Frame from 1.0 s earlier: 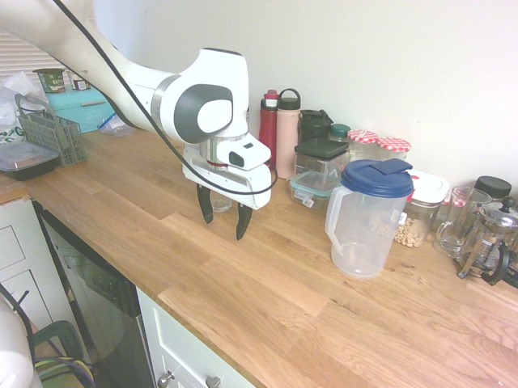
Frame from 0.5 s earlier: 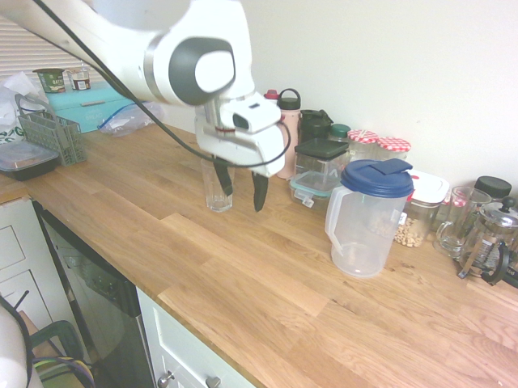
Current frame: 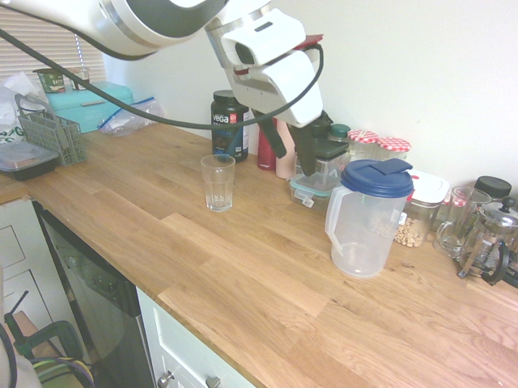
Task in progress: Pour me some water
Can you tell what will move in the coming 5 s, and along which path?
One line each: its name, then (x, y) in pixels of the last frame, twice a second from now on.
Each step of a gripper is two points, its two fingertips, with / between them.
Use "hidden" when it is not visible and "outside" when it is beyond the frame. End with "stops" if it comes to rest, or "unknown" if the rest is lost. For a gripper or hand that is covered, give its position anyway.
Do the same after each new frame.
clear plastic pitcher with blue lid: (368, 217) (368, 217) (368, 217) (365, 210) (362, 203) (356, 196) (306, 183) (256, 170) (220, 162) (241, 168) (251, 161)
gripper: (305, 167)/(279, 152) (330, 199)/(304, 180) (351, 217)/(324, 197) (351, 209)/(334, 197) (341, 204)/(335, 200) (328, 179)/(326, 178) (244, 151)/(241, 151) (227, 148)/(224, 148) (224, 138)/(221, 139) (244, 135)/(242, 136) (252, 126)/(249, 127)

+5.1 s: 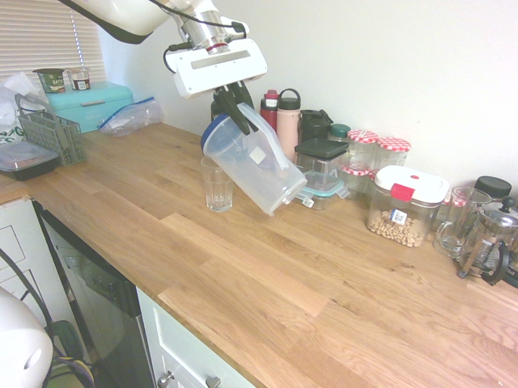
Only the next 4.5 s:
clear plastic pitcher with blue lid: (253, 160) (256, 156) (260, 156) (256, 148) (270, 142) (298, 156) (343, 190) (360, 202) (370, 219) (375, 225)
gripper: (252, 125)/(250, 126) (254, 122)/(252, 123) (258, 121)/(256, 122) (253, 114)/(250, 115) (274, 106)/(271, 107) (293, 141)/(289, 142) (321, 175)/(317, 174) (335, 194)/(332, 192) (345, 212)/(342, 211) (353, 217)/(350, 215)

